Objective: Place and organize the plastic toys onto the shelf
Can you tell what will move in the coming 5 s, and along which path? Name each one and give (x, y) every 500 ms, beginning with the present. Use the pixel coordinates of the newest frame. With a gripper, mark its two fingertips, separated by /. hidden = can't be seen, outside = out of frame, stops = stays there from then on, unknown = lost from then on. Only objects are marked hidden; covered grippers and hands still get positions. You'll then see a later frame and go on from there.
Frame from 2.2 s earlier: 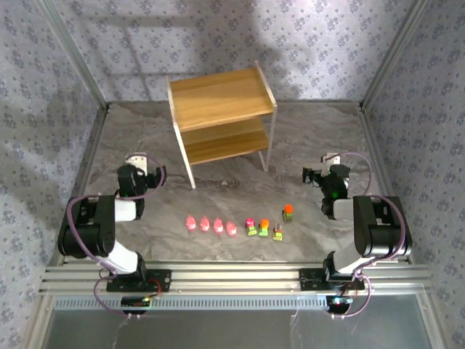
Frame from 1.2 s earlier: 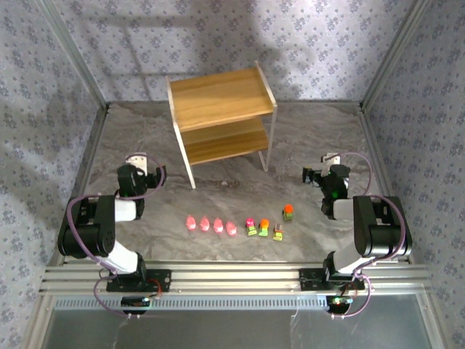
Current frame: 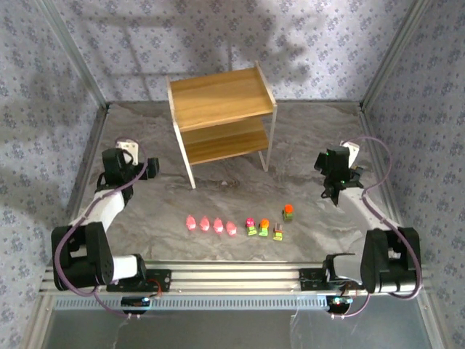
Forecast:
robot's left gripper: (131, 160)/(154, 160) (142, 173)/(163, 177) (154, 181)/(173, 188) (157, 185)/(176, 194) (157, 184)/(176, 192) stops
robot's right gripper: (327, 158)/(352, 169) (306, 178)/(335, 187) (289, 202)/(317, 205) (287, 216)/(307, 217) (285, 220)/(300, 220) (287, 214)/(298, 216) (285, 215)/(296, 217) (286, 216)/(296, 217) (285, 216)/(295, 216) stops

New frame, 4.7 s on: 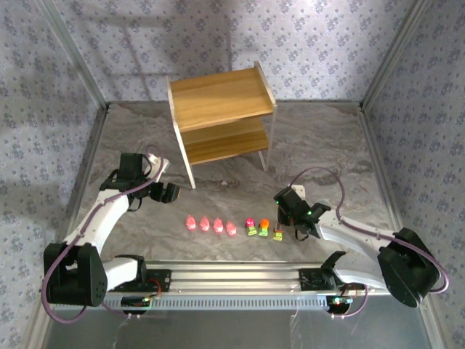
green and orange toy truck: hidden hidden hidden hidden hidden hidden (250, 122) (250, 92) (253, 96) (255, 100) (256, 100)
robot's left gripper: (157, 183)/(176, 190) (157, 183)/(176, 190) (157, 183)/(176, 190) (157, 183)/(176, 190) (156, 184)/(175, 191) (154, 180)/(174, 187) (160, 171)/(179, 179) (165, 167)/(182, 176) (170, 168)/(185, 179) (173, 176)/(187, 188) (173, 176)/(187, 189)
robot's right gripper: (284, 212)/(294, 213) (283, 213)/(293, 213) (284, 213)/(294, 214) (285, 210)/(291, 211) (276, 184)/(284, 184) (264, 148)/(272, 146) (251, 123)/(260, 121) (250, 98)/(259, 96) (255, 104)/(263, 102) stops

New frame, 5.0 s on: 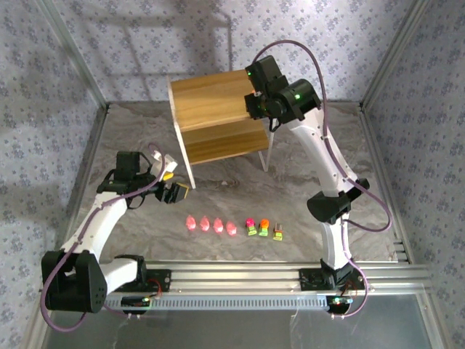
robot's left gripper: (173, 176)/(187, 188) (173, 174)/(187, 187) (172, 170)/(187, 183) (173, 165)/(188, 177) (175, 162)/(190, 174) (177, 164)/(192, 174) (184, 165)/(198, 177) (189, 167)/(202, 180) (191, 172)/(203, 185) (185, 176)/(198, 189) (178, 174)/(192, 186)
robot's right gripper: (255, 105)/(264, 103) (253, 104)/(265, 102) (248, 105)/(265, 101) (257, 119)/(279, 114) (260, 174)/(283, 166) (263, 194)/(286, 188) (265, 202)/(287, 197) (270, 207)/(292, 203) (277, 216)/(298, 213) (278, 224)/(294, 225) (274, 230)/(290, 232)

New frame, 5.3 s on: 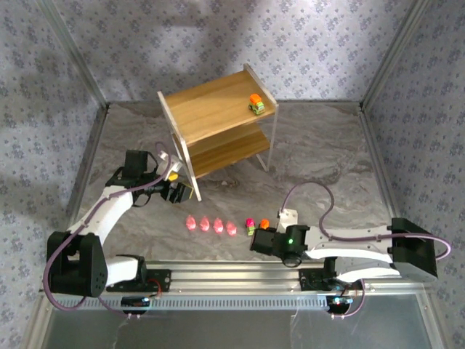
green and red toy ladder truck: hidden (278, 232) hidden hidden hidden hidden hidden (247, 134) (245, 124) (242, 112) (242, 107)
robot's right gripper: (272, 234)/(287, 237) (274, 235)/(289, 238) (274, 232)/(288, 235) (271, 233)/(284, 236) (274, 234)/(283, 236) (275, 226)/(284, 227) (268, 192)/(277, 191) (252, 150)/(261, 146) (243, 129)/(252, 125) (241, 116)/(250, 113) (242, 114)/(251, 111)

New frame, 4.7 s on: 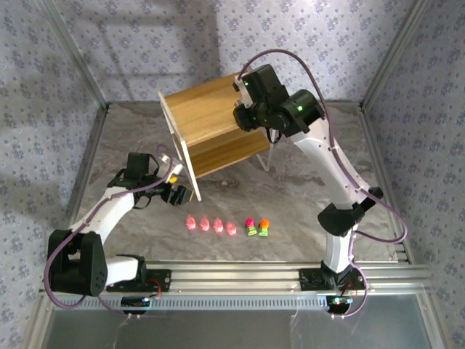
robot's right gripper: (241, 116)/(249, 112) (242, 113)/(250, 110) (239, 115)/(248, 112) (238, 115)/(247, 111) (237, 117)/(249, 112) (237, 114)/(251, 108) (243, 119)/(259, 112) (259, 160)/(276, 155) (265, 196)/(283, 194) (259, 220)/(275, 219) (259, 232)/(274, 231)

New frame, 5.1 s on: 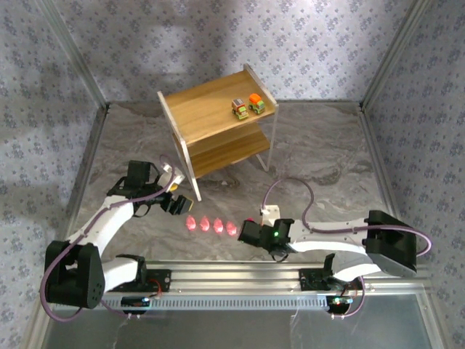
robot's left gripper: (177, 188)/(192, 202) (177, 189)/(192, 202) (178, 189)/(192, 202) (178, 189)/(192, 202) (177, 189)/(192, 202) (178, 189)/(192, 202) (178, 189)/(192, 202) (178, 189)/(192, 202) (177, 188)/(192, 202) (175, 175)/(190, 189) (173, 173)/(189, 186)
robot's right gripper: (259, 233)/(275, 233) (258, 233)/(273, 233) (259, 232)/(274, 232) (262, 229)/(277, 229) (261, 228)/(274, 227) (261, 232)/(274, 231) (263, 234)/(274, 233) (266, 233)/(274, 233) (256, 211)/(265, 210) (251, 171)/(261, 169) (233, 145)/(243, 142)

